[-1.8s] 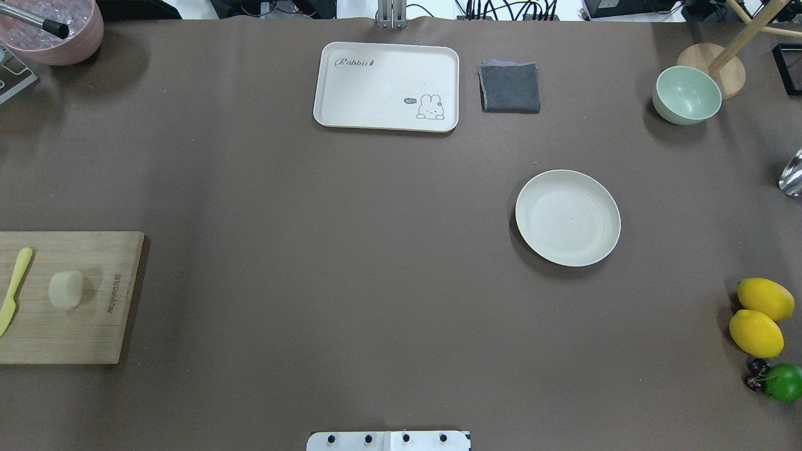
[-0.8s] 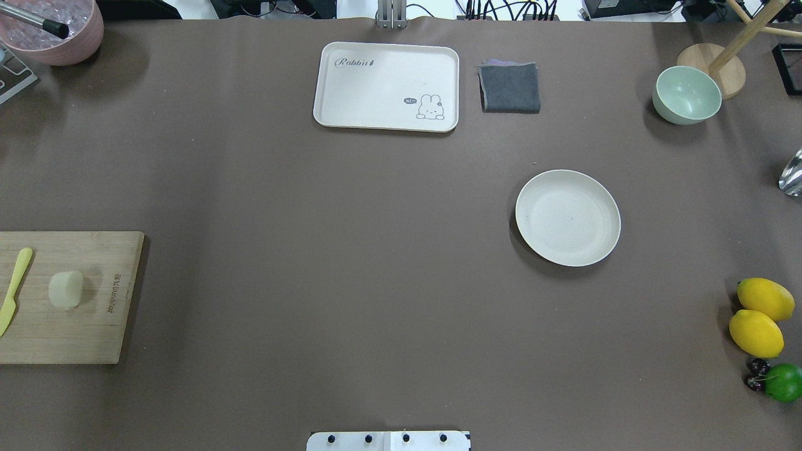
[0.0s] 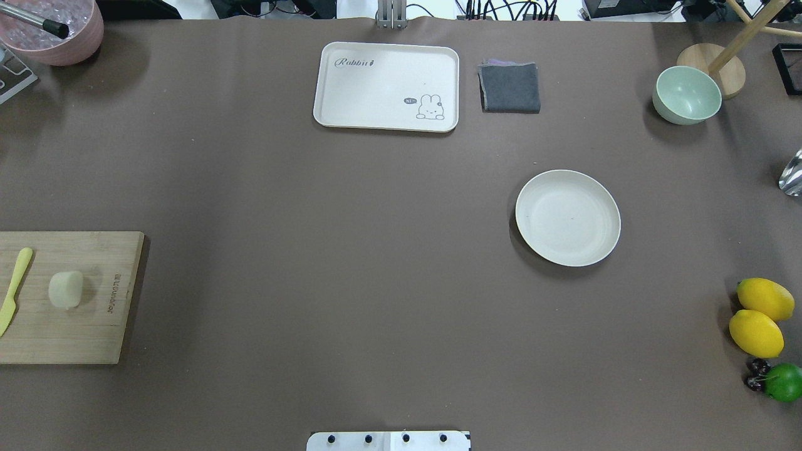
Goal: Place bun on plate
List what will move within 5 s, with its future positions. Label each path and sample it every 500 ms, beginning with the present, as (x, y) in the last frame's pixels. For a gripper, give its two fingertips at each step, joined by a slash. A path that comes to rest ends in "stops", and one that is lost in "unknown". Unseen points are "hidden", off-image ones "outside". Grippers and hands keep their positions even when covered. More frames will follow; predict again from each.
round white plate: (568, 218) (568, 218) (568, 218) (568, 218) (568, 218) (568, 218) (568, 227) (556, 245) (508, 240) (419, 238) (368, 256)
robot's right gripper: outside outside (799, 182)/outside (676, 200)/(716, 205) (588, 232)/(626, 237) (588, 243)/(618, 246) (595, 246)/(616, 248) (597, 246)/(600, 246) (562, 233)/(564, 233) (475, 240)/(477, 241) (416, 259)/(418, 259)

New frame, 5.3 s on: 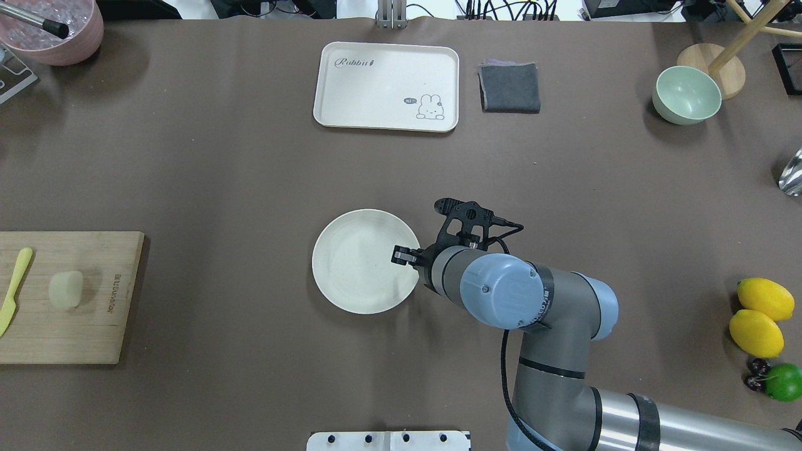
pale steamed bun: (66, 289) (66, 289) (66, 289) (66, 289) (66, 289) (67, 289) (84, 280) (151, 252) (229, 256) (307, 259) (373, 262)
robot's left gripper: outside outside outside/(24, 199) (35, 249)/(80, 249) (45, 277)/(90, 280) (64, 285)/(84, 287) (83, 281)/(90, 281) (166, 245)/(172, 246) (298, 241)/(305, 240) (363, 256)/(373, 254) (359, 260)/(390, 255)
robot's right gripper: (407, 254)/(418, 257) (427, 210)/(467, 222) (540, 148)/(589, 157) (687, 133)/(736, 135) (761, 159)/outside (768, 163)/outside (771, 163)/outside (792, 175)/outside outside stops

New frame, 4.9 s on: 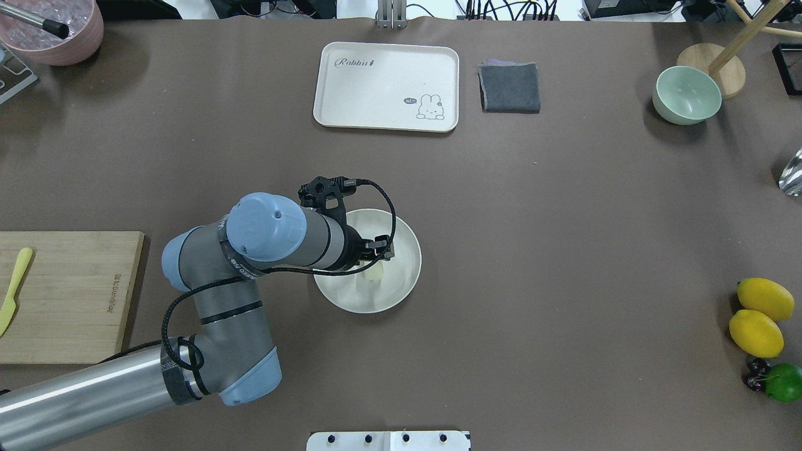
robot's left gripper: (362, 260)/(387, 256) (351, 251)/(394, 245) (250, 182)/(300, 180) (24, 98)/(82, 114) outside outside outside outside stops

